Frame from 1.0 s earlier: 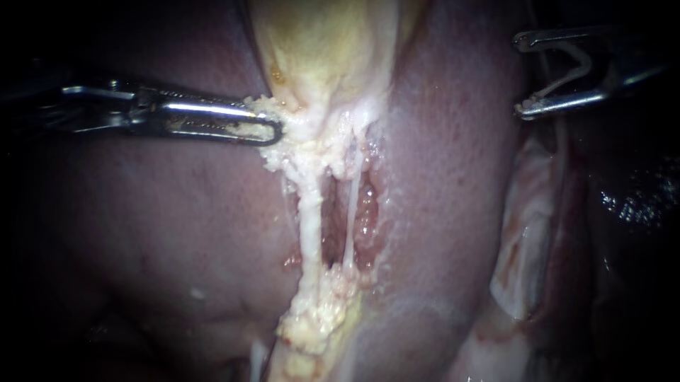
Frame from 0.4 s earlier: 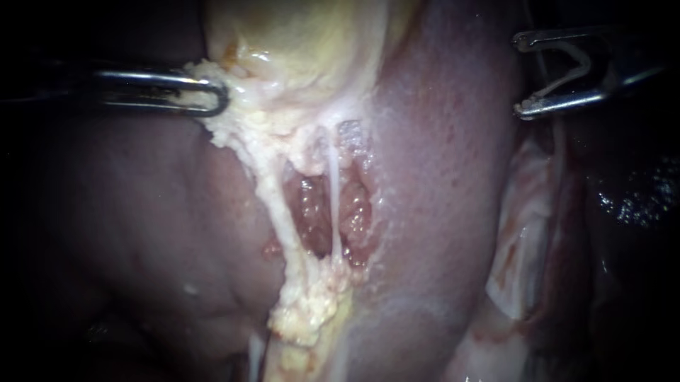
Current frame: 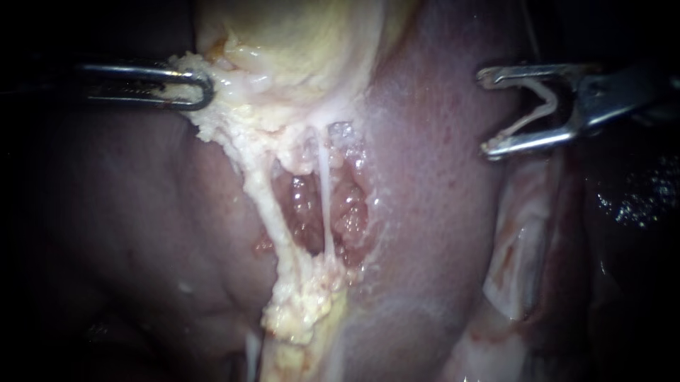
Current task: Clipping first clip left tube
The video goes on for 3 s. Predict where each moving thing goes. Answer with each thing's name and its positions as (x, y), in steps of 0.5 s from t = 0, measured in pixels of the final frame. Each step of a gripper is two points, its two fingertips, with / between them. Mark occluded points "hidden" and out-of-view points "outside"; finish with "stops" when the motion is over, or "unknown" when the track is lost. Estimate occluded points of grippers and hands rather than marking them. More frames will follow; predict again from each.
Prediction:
white surgical clip: (522, 110) (403, 205) (348, 239) (309, 258) (275, 278) (265, 305) (261, 305)
thick white tube: (271, 212) (271, 212) (268, 213) (264, 214) (260, 218) (252, 233) (251, 237)
right gripper: (478, 77)/(482, 152) (364, 173)/(367, 244) (309, 209)/(314, 276) (269, 230)/(277, 294) (235, 253)/(245, 314) (223, 283)/(232, 339) (218, 296)/(223, 327)

